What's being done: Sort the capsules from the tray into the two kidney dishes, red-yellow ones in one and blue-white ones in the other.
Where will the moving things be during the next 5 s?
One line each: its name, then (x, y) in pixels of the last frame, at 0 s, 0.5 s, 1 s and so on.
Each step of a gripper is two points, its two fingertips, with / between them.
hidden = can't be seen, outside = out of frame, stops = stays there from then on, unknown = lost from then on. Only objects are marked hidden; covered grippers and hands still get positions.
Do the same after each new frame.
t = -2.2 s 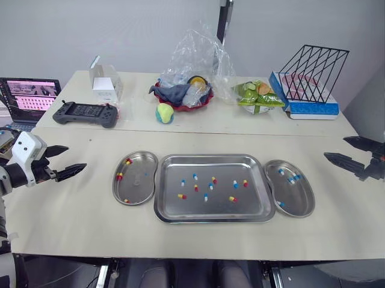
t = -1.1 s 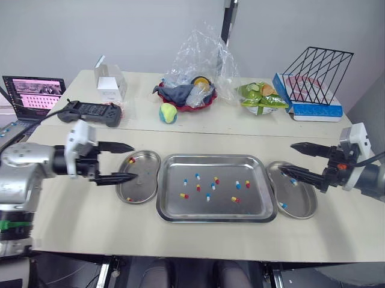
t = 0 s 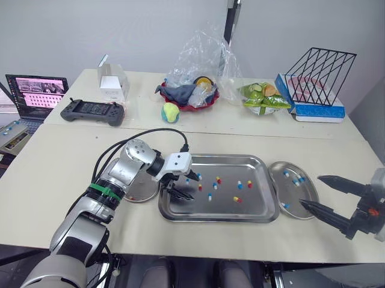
red-yellow capsule: hidden (187, 195) (189, 186) (181, 175) (155, 178) (133, 180) (132, 181) (128, 183) stops
blue-white capsule: (187, 181) (187, 182) hidden (183, 179) (183, 179) (183, 179) (182, 179) (179, 179) stops
left gripper: (199, 180)/(194, 199) (192, 186)/(189, 200) (191, 183)/(190, 188) (181, 168)/(181, 174) (150, 157)/(153, 170) (110, 147)/(120, 164) (74, 149)/(91, 163) (78, 165)/(95, 181) (85, 186)/(104, 203) (87, 195)/(108, 212) (92, 193)/(111, 212)
right gripper: (317, 177)/(299, 200) (318, 173)/(299, 195) (314, 169)/(295, 191) (310, 167)/(293, 188) (307, 164)/(292, 186) (316, 161)/(301, 180) (332, 159)/(313, 171) (266, 153)/(256, 172) (194, 161)/(192, 183) (174, 172)/(174, 187) (177, 174)/(177, 180)

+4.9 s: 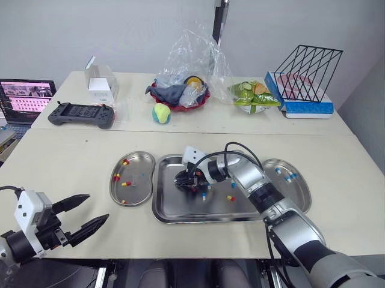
blue-white capsule: (177, 180) (185, 164) (238, 173) (291, 181) (291, 182) (291, 182) (291, 183) (292, 183) stops
left gripper: (90, 196)/(109, 214) (100, 183)/(117, 203) (109, 173)/(123, 193) (119, 163)/(129, 183) (77, 157)/(96, 171) (68, 157)/(88, 170) (78, 157)/(95, 172) (116, 156)/(127, 177) (162, 165)/(168, 188) (190, 172)/(195, 194) (193, 179)/(199, 191)
right gripper: (175, 177)/(175, 183) (184, 162)/(183, 166) (238, 167)/(233, 175) (292, 172)/(283, 184) (339, 159)/(319, 167) (346, 155)/(325, 162) (335, 155)/(316, 164) (318, 160)/(303, 173) (318, 166)/(302, 180) (319, 170)/(303, 184) (321, 172)/(305, 186)

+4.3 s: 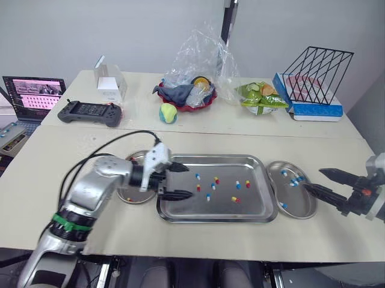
red-yellow capsule: (199, 188) (199, 187) (199, 187) (197, 185) (193, 176) (154, 166) (125, 170) (130, 172) (126, 174) stops
left gripper: (189, 170)/(193, 194) (192, 176)/(197, 192) (195, 183)/(201, 190) (196, 184)/(201, 187) (191, 175)/(194, 178) (153, 164)/(155, 168) (112, 149)/(124, 159) (63, 137)/(85, 148) (45, 149)/(69, 158) (64, 143)/(84, 155) (76, 146)/(95, 162)
right gripper: (318, 170)/(302, 184) (321, 171)/(304, 185) (323, 173)/(306, 187) (323, 174)/(305, 188) (319, 172)/(302, 185) (313, 166)/(296, 180) (316, 162)/(299, 175) (337, 164)/(318, 174) (346, 165)/(326, 174) (344, 163)/(324, 172) (294, 163)/(276, 177)

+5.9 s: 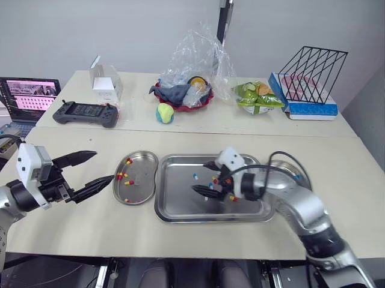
blue-white capsule: (196, 176) (195, 176) (206, 166) (258, 172) (290, 186) (293, 188) (293, 188) (293, 188) hidden hidden (294, 188)
left gripper: (97, 152)/(115, 175) (94, 151)/(114, 174) (93, 146)/(114, 168) (98, 138)/(118, 159) (95, 138)/(115, 156) (67, 147)/(90, 159) (61, 149)/(83, 161) (76, 146)/(96, 161) (95, 151)/(112, 171) (94, 161)/(110, 181) (91, 161)/(107, 182)
right gripper: (203, 165)/(191, 187) (196, 169)/(187, 181) (205, 164)/(204, 169) (256, 170)/(256, 173) (305, 168)/(294, 178) (348, 155)/(327, 163) (352, 149)/(331, 156) (339, 144)/(320, 155) (290, 150)/(279, 171) (228, 175)/(217, 196) (209, 188)/(200, 203)

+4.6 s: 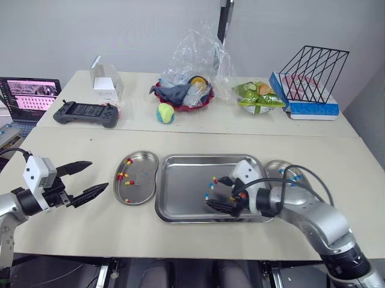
blue-white capsule: (207, 197) (206, 197) (206, 196) (205, 197) (223, 192) (246, 187) hidden hidden hidden hidden (250, 186)
red-yellow capsule: (234, 199) hidden hidden hidden hidden (255, 203) (258, 204) hidden hidden (259, 204) (258, 204)
blue-white capsule: (212, 186) (211, 186) (211, 186) (211, 186) (210, 186) (209, 186) (210, 186) (211, 186) (210, 186) (211, 186) (263, 167)
left gripper: (93, 163)/(109, 183) (91, 161)/(107, 182) (87, 159)/(105, 179) (86, 158)/(104, 177) (87, 156)/(105, 175) (89, 154)/(107, 174) (88, 157)/(106, 176) (87, 157)/(105, 177) (84, 158)/(102, 178) (86, 158)/(104, 178) (90, 155)/(107, 175)
right gripper: (216, 180)/(205, 201) (207, 190)/(199, 204) (206, 192)/(199, 204) (204, 194)/(203, 200) (222, 184)/(218, 190) (243, 170)/(237, 179) (233, 174)/(227, 186) (217, 182)/(210, 195) (212, 182)/(204, 194) (211, 183)/(208, 189) (262, 165)/(261, 168)

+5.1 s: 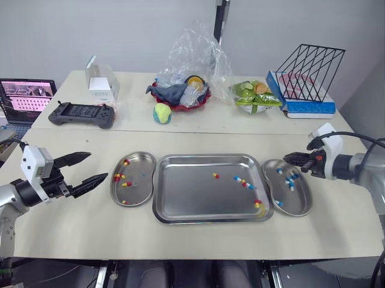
blue-white capsule: (289, 182) (290, 183) (290, 182) (290, 182) (291, 183) (294, 184) stops
red-yellow capsule: (122, 176) (123, 175) (123, 175) (123, 175) (124, 175) (128, 173) hidden (131, 172) hidden hidden hidden
blue-white capsule: (292, 187) (293, 188) (293, 188) (293, 187) (294, 188) (297, 190) (300, 191) (300, 191) (299, 190) stops
blue-white capsule: (238, 179) (239, 179) (239, 179) (238, 179) (240, 179) (243, 180) stops
red-yellow capsule: (244, 183) (245, 184) (245, 183) (244, 183) (246, 183) (249, 184) stops
blue-white capsule: (285, 158) (282, 183) (278, 180) (291, 180) (292, 180) (295, 182) stops
red-yellow capsule: (216, 176) (216, 177) (216, 177) (216, 177) (217, 177) (220, 177) (222, 178) (223, 177) (219, 170) (201, 168) (176, 172)
left gripper: (91, 154)/(108, 173) (92, 154)/(109, 173) (71, 152)/(92, 167) (58, 158)/(82, 169) (83, 155)/(101, 168) (154, 149)/(162, 170) (211, 156)/(213, 179) (226, 169)/(226, 183) (221, 167)/(220, 173) (190, 158)/(192, 164) (146, 149)/(155, 159)
right gripper: (284, 157)/(283, 160) (297, 163)/(284, 173) (334, 153)/(313, 163) (350, 156)/(326, 162) (335, 156)/(314, 165) (304, 173)/(289, 191) (313, 186)/(295, 205) (329, 191)/(306, 208) (331, 188)/(308, 206) (331, 180)/(309, 197) (332, 170)/(312, 186)

